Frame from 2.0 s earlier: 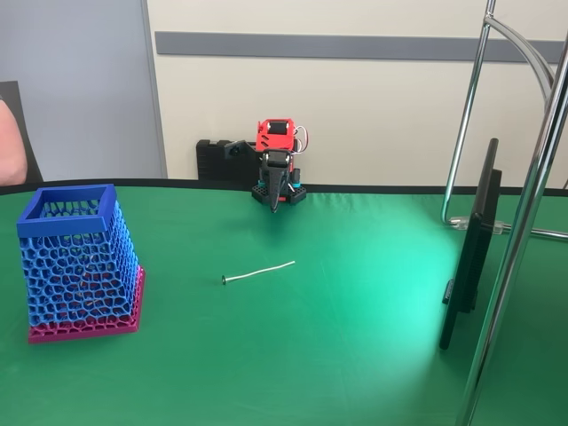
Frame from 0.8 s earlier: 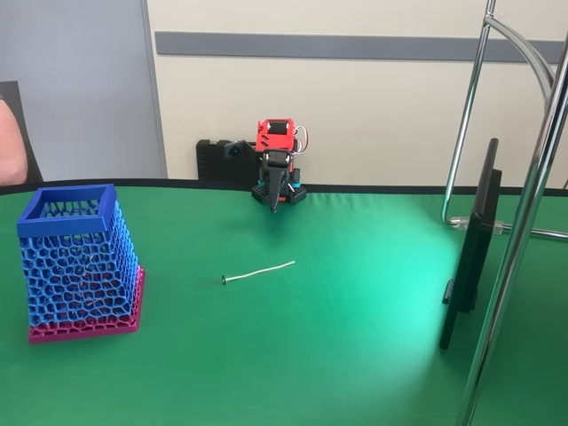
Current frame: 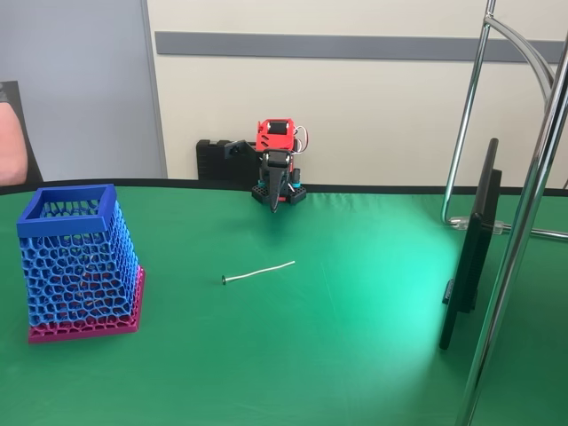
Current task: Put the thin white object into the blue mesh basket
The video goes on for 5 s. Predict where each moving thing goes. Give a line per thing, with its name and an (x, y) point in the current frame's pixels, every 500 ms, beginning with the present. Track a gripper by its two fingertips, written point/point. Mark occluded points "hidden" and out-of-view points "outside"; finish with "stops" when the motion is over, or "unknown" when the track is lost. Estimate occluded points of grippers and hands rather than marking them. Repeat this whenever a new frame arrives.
gripper: (273, 214)/(273, 214) (271, 210)/(271, 210) (261, 187)/(261, 187) (247, 182)/(247, 182) (223, 183)/(223, 183) (214, 208)/(214, 208) (223, 246)/(223, 246) (222, 260)/(223, 261) (224, 261)/(229, 266) (220, 270)/(226, 277) (219, 276)/(226, 283)

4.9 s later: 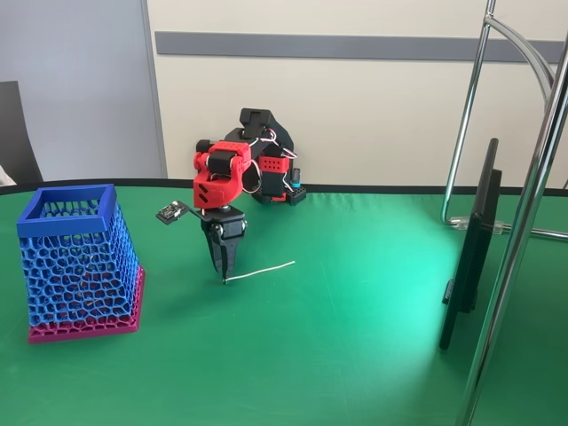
gripper: (219, 275)/(226, 281) (225, 277)/(233, 284) (229, 280)/(236, 287) (226, 279)/(233, 286) (223, 278)/(228, 285) (218, 277)/(223, 283) (219, 277)/(224, 283) (223, 278)/(227, 284) (224, 277)/(228, 283) (224, 275)/(225, 276) (225, 275)/(225, 275)

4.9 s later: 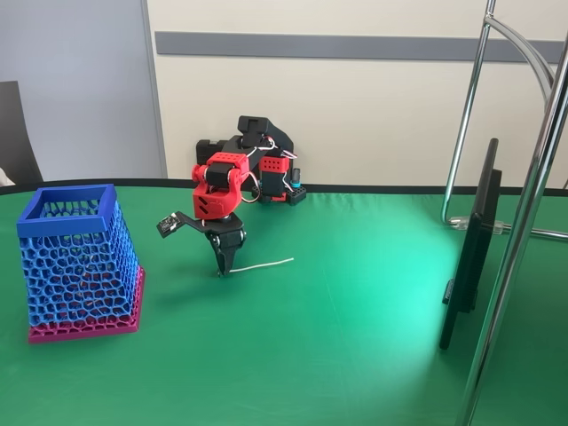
thin white wick with metal tab: (256, 266) (258, 255) (256, 235) (239, 199) (202, 164) (167, 157) (127, 170) (102, 193) (100, 199) hidden hidden
gripper: (225, 275)/(225, 275) (225, 265)/(225, 266) (226, 244)/(227, 244) (205, 199)/(206, 199) (162, 144)/(162, 144) (131, 139)/(130, 138) (88, 142)/(88, 141) (56, 180)/(56, 180) (59, 191)/(51, 172) (60, 172)/(49, 145) (133, 158)/(133, 158)

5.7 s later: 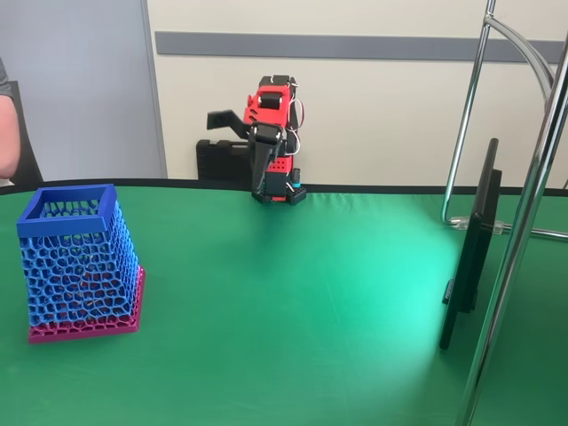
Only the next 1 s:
gripper: (255, 193)/(255, 193) (265, 204)/(265, 204) (269, 209)/(269, 209)

